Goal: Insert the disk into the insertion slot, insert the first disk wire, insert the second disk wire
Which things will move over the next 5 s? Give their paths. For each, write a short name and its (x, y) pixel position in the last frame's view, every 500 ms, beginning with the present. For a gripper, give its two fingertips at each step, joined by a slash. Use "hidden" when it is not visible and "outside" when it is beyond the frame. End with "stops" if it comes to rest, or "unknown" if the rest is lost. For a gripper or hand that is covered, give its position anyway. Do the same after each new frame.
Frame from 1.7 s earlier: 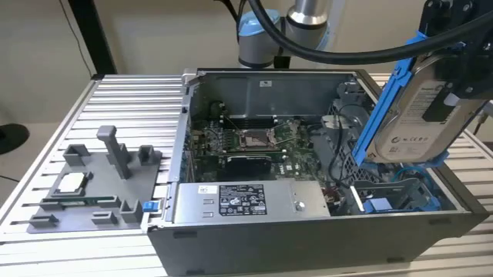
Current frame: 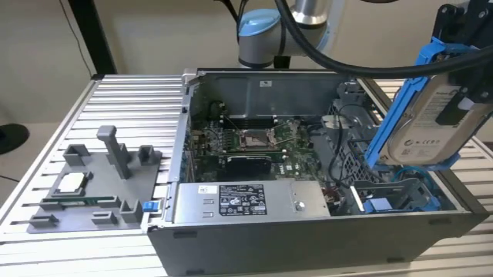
hard disk in blue caddy: (436, 111) (436, 114) (436, 117) (435, 120) (434, 124) (432, 129) (429, 133) (428, 134) (426, 136) (424, 138) (421, 141)
gripper: (438, 114)/(438, 114) (438, 115)/(438, 115) (437, 118)/(437, 118) (436, 123)/(436, 123) (440, 128)/(440, 128) (436, 134)/(436, 134) (434, 136)/(434, 136) (434, 137)/(434, 137) (430, 140)/(430, 140) stops

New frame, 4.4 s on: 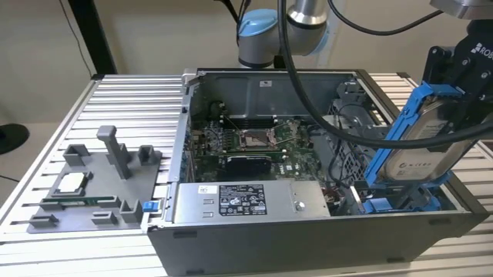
hard disk in blue caddy: (424, 138) (422, 141) (420, 143) (416, 148) (412, 154) (408, 158) (405, 163) (402, 168) (399, 172) (395, 177) (389, 187)
gripper: (430, 141)/(430, 141) (429, 142)/(429, 142) (425, 145)/(425, 145) (422, 149)/(422, 149) (418, 154)/(418, 154) (415, 158)/(415, 158) (412, 162)/(412, 162) (409, 166)/(409, 166) (406, 171)/(406, 171) (403, 174)/(403, 174) (402, 175)/(402, 175)

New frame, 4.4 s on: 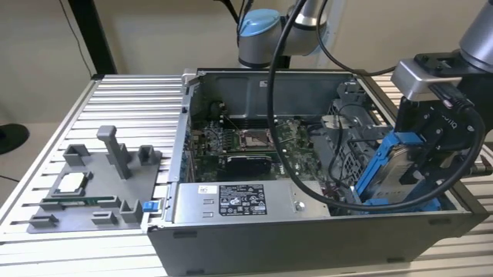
hard disk in blue caddy: (396, 175) (390, 185) (384, 196) (378, 207) (375, 211) stops
gripper: (403, 174)/(403, 174) (402, 175)/(402, 175) (393, 146)/(426, 194) (399, 136)/(434, 184) (397, 131)/(433, 179) (389, 127)/(422, 173) (383, 122)/(415, 168) (380, 117)/(408, 162) (386, 145)/(386, 145) (384, 143)/(384, 143) (382, 140)/(382, 140)

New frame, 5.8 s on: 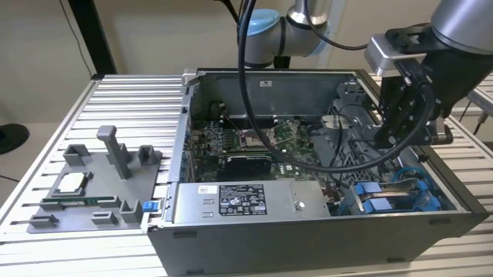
gripper: (382, 142)/(382, 142) (389, 146)/(389, 146) (397, 151)/(397, 151) (404, 157)/(404, 157) (411, 163)/(411, 163) (415, 166)/(415, 166) (415, 166)/(415, 166) (415, 168)/(415, 168) (413, 170)/(413, 170) (411, 174)/(411, 174) (410, 175)/(410, 175)

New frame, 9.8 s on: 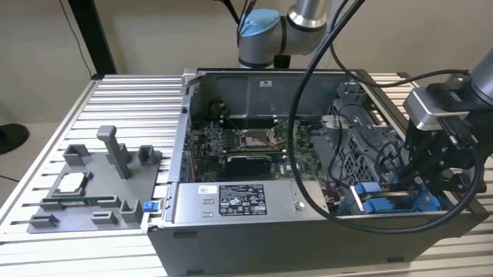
gripper: (407, 179)/(407, 179) (406, 182)/(406, 182) (396, 159)/(420, 203) (398, 152)/(424, 200) (401, 145)/(429, 194) (407, 136)/(437, 185) (409, 133)/(439, 183) (416, 133)/(446, 182) (421, 131)/(452, 180) (423, 127)/(454, 175) (423, 125)/(454, 172)

